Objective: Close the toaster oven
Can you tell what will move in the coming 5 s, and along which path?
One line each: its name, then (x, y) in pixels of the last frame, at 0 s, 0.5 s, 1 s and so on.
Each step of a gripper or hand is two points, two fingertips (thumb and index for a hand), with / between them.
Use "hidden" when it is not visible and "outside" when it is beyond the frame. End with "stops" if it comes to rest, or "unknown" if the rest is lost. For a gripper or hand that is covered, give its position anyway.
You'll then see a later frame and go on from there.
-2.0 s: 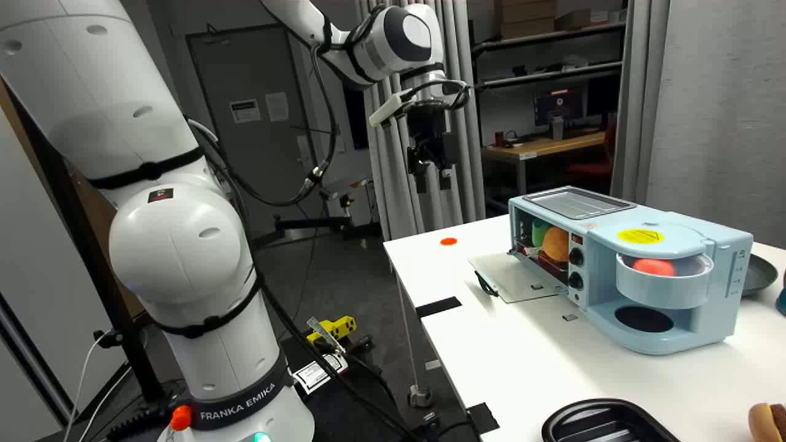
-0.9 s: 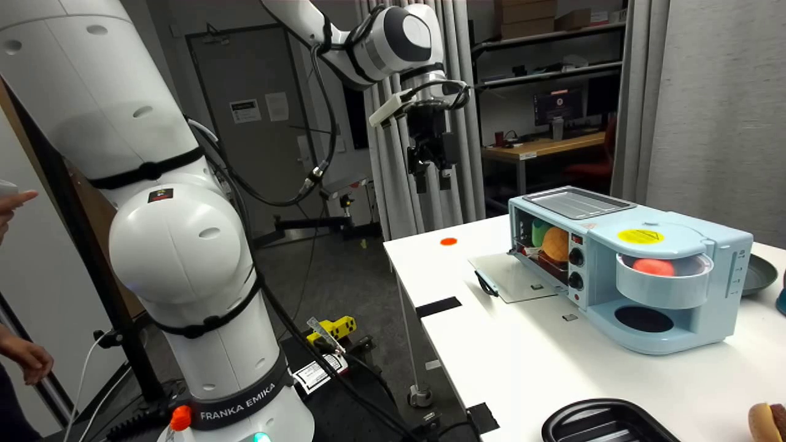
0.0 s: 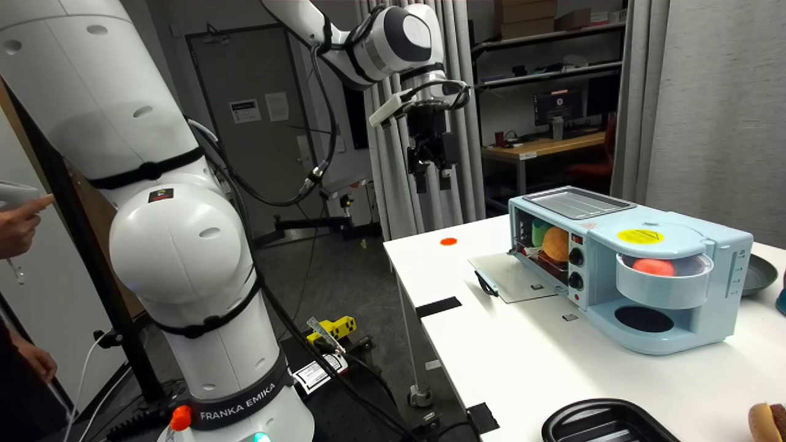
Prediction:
human hand on the right: (17, 199)/(54, 198) (32, 216)/(66, 224) (45, 249)/(79, 255) (57, 274)/(89, 279) (68, 296)/(99, 301) (65, 307)/(97, 311) (33, 295)/(70, 299) (55, 295)/(88, 297) (64, 306)/(95, 310) (70, 305)/(100, 306) (72, 307)/(103, 309)
human hand on the left: (45, 370)/(52, 377) (34, 367)/(39, 375) (21, 367)/(23, 376) outside outside outside (2, 389)/(0, 397) stops
gripper: (447, 189)/(425, 192) (448, 196)/(426, 197) (447, 216)/(427, 213) (447, 245)/(433, 235) (459, 269)/(448, 255) (460, 288)/(450, 272) (460, 289)/(450, 274) (464, 291)/(454, 275) (474, 290)/(462, 275) (479, 299)/(467, 285) (489, 297)/(477, 283)

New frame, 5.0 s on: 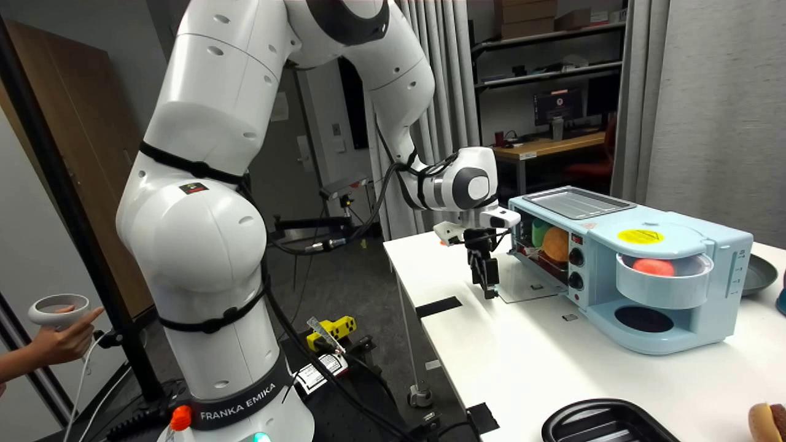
glass toaster oven door with black handle: (511, 277) (511, 277) (513, 272) (518, 262) (526, 253) (535, 247) (540, 243) stops
human hand on the right: (72, 307)/(103, 309) (48, 284)/(79, 279) (41, 270)/(73, 263) (53, 263)/(81, 260) (65, 259)/(91, 258) (66, 254)/(96, 247) (66, 250)/(98, 241) outside outside outside outside
human hand on the left: (4, 387)/(0, 395) (7, 386)/(2, 396) (10, 384)/(4, 396) (15, 383)/(8, 395) (20, 382)/(13, 395) (24, 381)/(17, 394) (23, 380)/(17, 392) (16, 380)/(10, 391) (9, 379)/(4, 390) outside outside
gripper: (489, 297)/(477, 283) (489, 297)/(478, 283) (490, 281)/(479, 270) (495, 262)/(485, 253) (517, 246)/(506, 237) (539, 240)/(528, 230) (541, 239)/(530, 229) (524, 224)/(513, 214) (499, 209)/(487, 202) (477, 199)/(467, 194) (478, 200)/(467, 195)

